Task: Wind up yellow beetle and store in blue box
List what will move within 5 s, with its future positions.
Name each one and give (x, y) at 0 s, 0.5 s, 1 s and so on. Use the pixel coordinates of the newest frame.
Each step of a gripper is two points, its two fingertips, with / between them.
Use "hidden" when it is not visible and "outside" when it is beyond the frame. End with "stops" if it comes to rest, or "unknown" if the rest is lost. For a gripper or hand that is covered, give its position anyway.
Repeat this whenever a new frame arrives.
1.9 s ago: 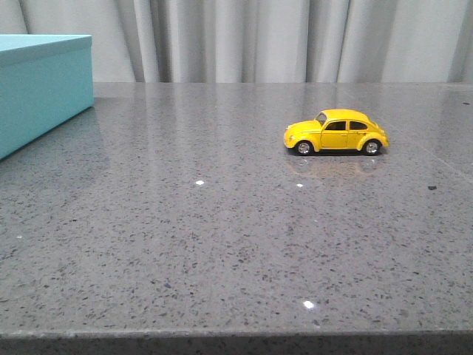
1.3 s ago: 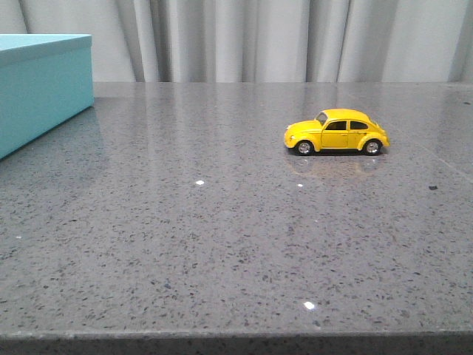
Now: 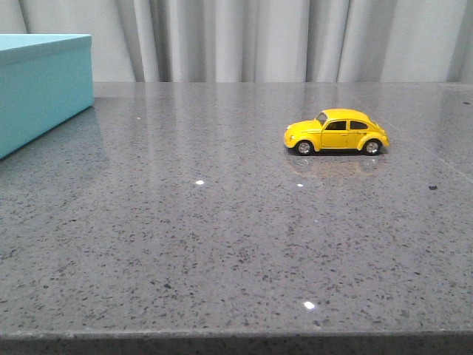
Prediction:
yellow toy beetle car: (336, 132) (336, 132) (336, 132) (336, 132) (336, 132) (337, 132) (361, 132) (401, 130) (419, 129) (324, 130) (156, 133)
robot's right gripper: outside outside outside (341, 32)/(387, 43) (300, 89)/(344, 98) (306, 107)/(351, 114) (317, 113)/(361, 117) (379, 112)/(425, 110) (400, 98)/(447, 94) (402, 18)/(454, 16) outside

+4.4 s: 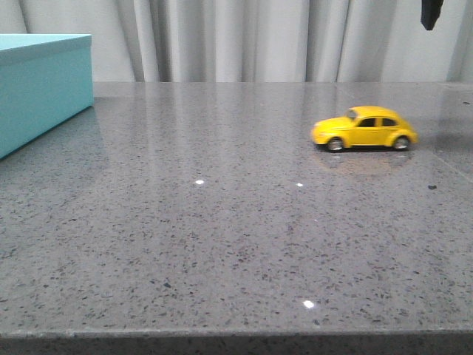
yellow toy beetle car: (364, 129) (165, 132) (119, 133) (73, 135) (73, 135) (73, 135) (73, 135) (75, 135) hidden hidden hidden
robot's left gripper: outside outside outside outside (83, 35)/(85, 58) (95, 89)/(94, 111) (99, 107)/(97, 128) (98, 108)/(97, 121) outside outside outside
robot's right gripper: (405, 21)/(458, 19) outside outside outside outside stops

